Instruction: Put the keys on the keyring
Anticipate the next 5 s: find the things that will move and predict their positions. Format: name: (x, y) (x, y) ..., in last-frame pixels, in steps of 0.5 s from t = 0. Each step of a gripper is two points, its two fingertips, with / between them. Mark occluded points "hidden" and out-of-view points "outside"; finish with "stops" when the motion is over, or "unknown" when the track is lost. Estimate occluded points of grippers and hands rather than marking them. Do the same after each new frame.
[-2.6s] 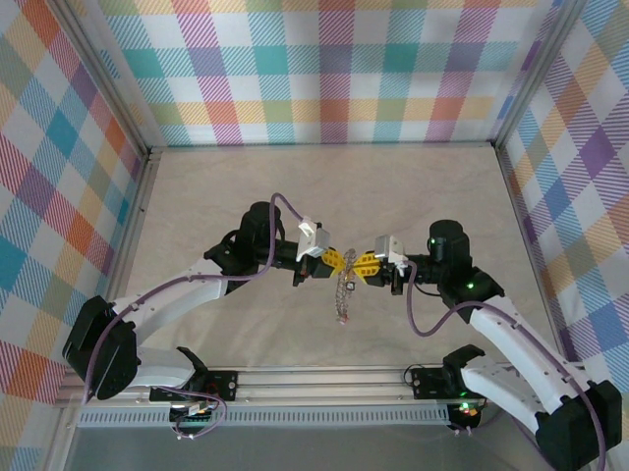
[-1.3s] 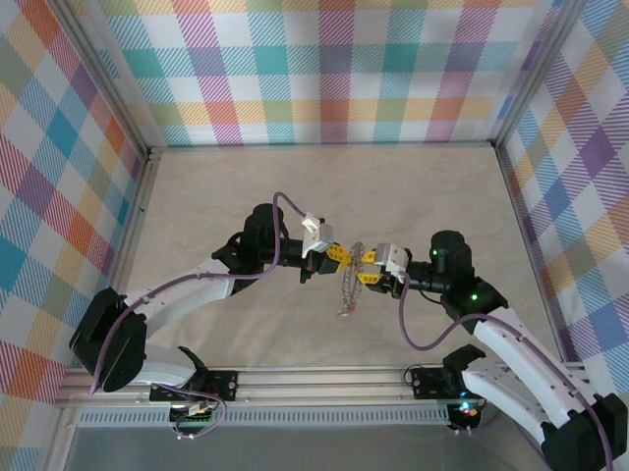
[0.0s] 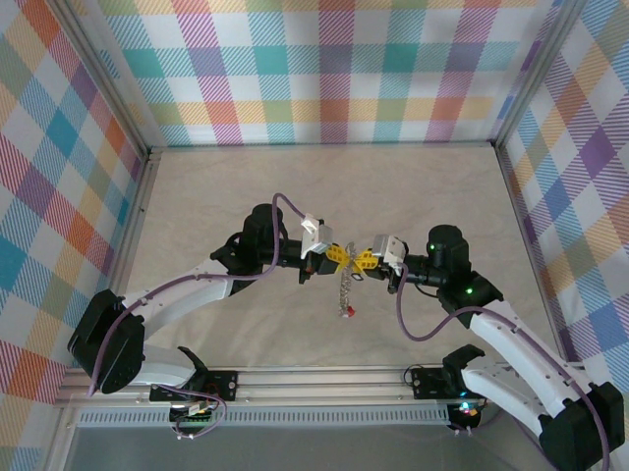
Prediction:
key with red tag: (349, 312) (363, 318) (340, 306) (346, 315) (358, 320) (349, 319) (348, 320) (347, 321) (340, 320) (333, 319) (351, 316)
key with black tag: (357, 278) (345, 292) (348, 283) (351, 286) (355, 288) (351, 288) (355, 290) (360, 292) (355, 292) (354, 293) (361, 287)
robot's right gripper: (356, 260)/(357, 260) (354, 267)/(355, 262) (355, 270)/(358, 258) (365, 258)/(366, 253) (360, 262)/(360, 259) (359, 268)/(360, 261) stops

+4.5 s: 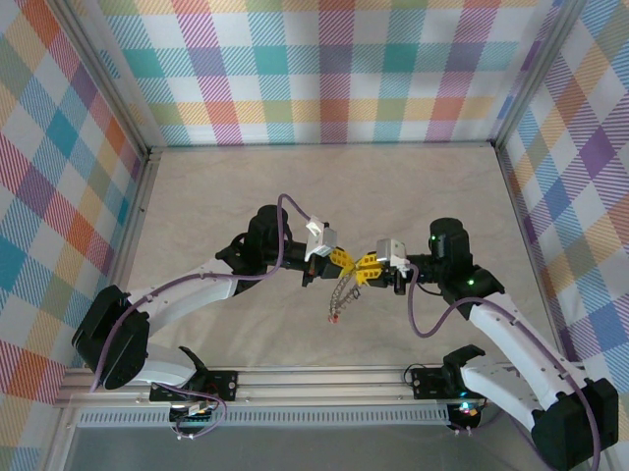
key with red tag: (333, 319) (351, 316) (335, 318) (338, 323) (352, 319) (350, 322) (335, 318) (336, 321) (337, 323) (338, 319) (338, 314)
key with black tag: (354, 293) (361, 287) (358, 295) (345, 290) stops
key with yellow tag: (359, 275) (359, 274) (357, 273) (354, 274) (351, 274) (353, 273) (352, 272) (350, 273) (349, 274) (348, 273) (347, 270)
robot's left gripper: (353, 266)/(353, 266) (352, 264)/(352, 269) (350, 263)/(350, 269) (346, 270)/(346, 270) (344, 266)/(344, 266) (346, 262)/(346, 263) (344, 264)/(344, 264) (339, 263)/(340, 268) (338, 264)/(338, 273) stops

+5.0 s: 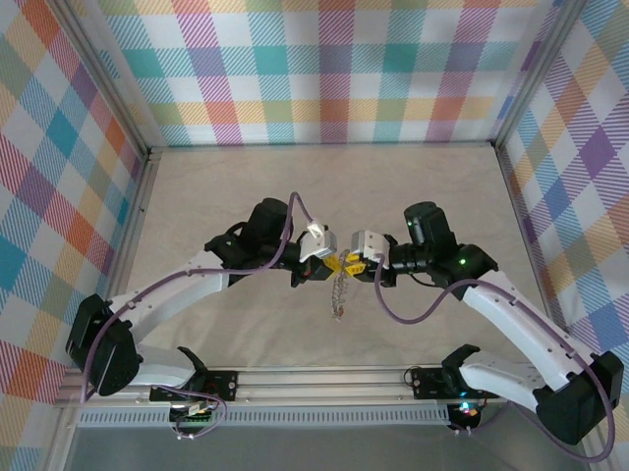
key with red tag: (338, 314) (336, 316) (333, 317) (332, 318) (338, 319) (346, 322) (349, 324) (347, 323) (336, 320) (334, 324) (333, 328)

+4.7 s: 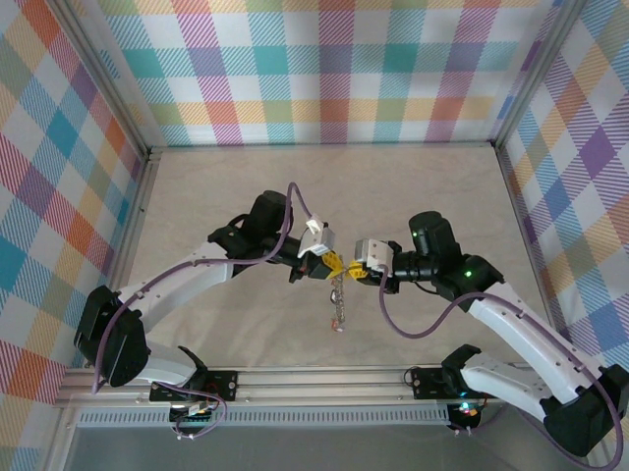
large metal keyring with small rings: (339, 289) (335, 291) (334, 289) (335, 283) (333, 277) (336, 287) (337, 289) stops
key with red tag: (337, 327) (331, 328) (333, 325) (337, 317) (333, 309) (334, 318) (334, 320) stops
key with black tag: (333, 297) (335, 296) (336, 294) (335, 289) (332, 285) (330, 289) (333, 287) stops
robot's left gripper: (341, 269)/(341, 269) (338, 270)/(338, 270) (337, 266)/(337, 266) (337, 260)/(337, 260) (335, 259)/(335, 260) (332, 260)/(332, 268) (339, 267)/(338, 277) (343, 267)/(343, 272) (344, 264)/(343, 273) (341, 264)/(341, 273) (341, 269)/(341, 275)
robot's right gripper: (351, 271)/(351, 266) (344, 278)/(344, 271) (339, 275)/(339, 270) (337, 267)/(337, 264) (336, 264)/(336, 264) (342, 273)/(342, 272) stops

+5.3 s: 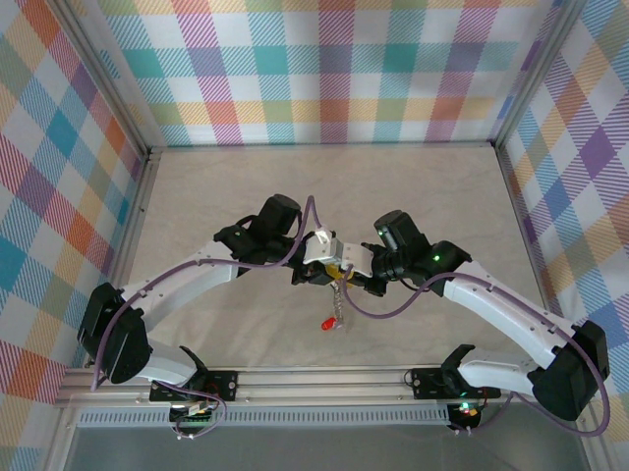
large metal keyring with small rings: (338, 292) (336, 292) (337, 292) (338, 292) (336, 291) (332, 294) (331, 293) (332, 288) (333, 283) (338, 281) (332, 281)
key with red tag: (330, 324) (332, 325) (332, 324) (331, 324) (331, 324) (328, 328) (327, 328) (328, 323) (330, 319) (344, 313) (327, 314)
key with yellow tag: (345, 282) (342, 278) (342, 276) (342, 274) (341, 274) (340, 278) (340, 278) (339, 274) (338, 271) stops
robot's left gripper: (342, 268)/(341, 277) (338, 271)/(337, 280) (338, 272)/(337, 279) (339, 274)/(339, 274) (335, 272)/(335, 272) (334, 275)/(334, 275) (333, 277)/(333, 277) (334, 272)/(334, 272) (335, 263)/(335, 263) stops
robot's right gripper: (344, 275)/(344, 275) (343, 274)/(343, 274) (342, 274)/(342, 273) (342, 275)/(343, 268) (360, 258)/(363, 247) (347, 284)/(345, 266) (340, 289)/(337, 275) (339, 285)/(338, 280) (336, 282)/(335, 273) (341, 271)/(343, 259) (337, 269)/(337, 263)

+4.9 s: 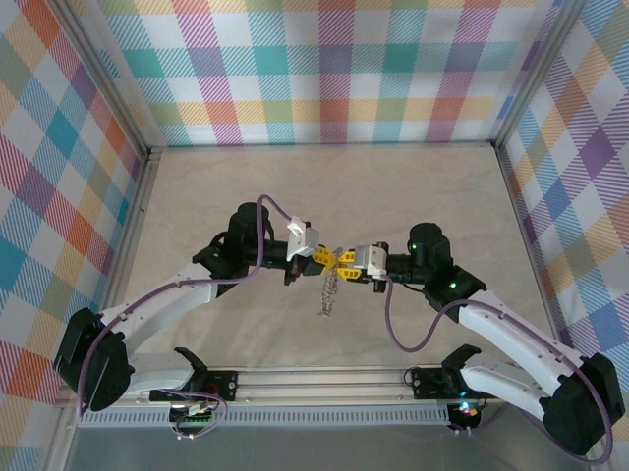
large metal keyring with small rings: (331, 281) (334, 285) (338, 286) (342, 287) (339, 289) (337, 289) (337, 288) (338, 286) (338, 286) (340, 293) (342, 300)
key with red tag: (324, 313) (340, 319) (339, 319) (341, 319) (332, 316) (330, 319) (331, 317) (332, 312) (335, 311) (341, 321) (348, 332)
key with black tag: (331, 288) (326, 291) (331, 286) (337, 283) hidden hidden hidden hidden hidden hidden (329, 303)
key with yellow tag: (340, 267) (338, 267) (340, 270) (342, 274) (339, 276) (338, 274) (338, 272) (339, 272) (340, 273) (342, 277) (344, 282)
robot's left gripper: (335, 262)/(335, 262) (334, 263)/(334, 263) (332, 263)/(332, 269) (336, 260)/(336, 271) (341, 268)/(341, 278) (340, 268)/(340, 273) (341, 265)/(340, 273) (340, 266)/(340, 273) (338, 271)/(338, 273) (336, 274)/(336, 274) (336, 276)/(336, 276)
robot's right gripper: (338, 270)/(338, 262) (336, 265)/(336, 265) (339, 258)/(339, 258) (346, 271)/(346, 271) (345, 270)/(345, 270) (345, 271)/(345, 271) (344, 269)/(344, 269) (344, 268)/(344, 268) (340, 264)/(340, 264) (347, 263)/(348, 255) (346, 281)/(345, 270)

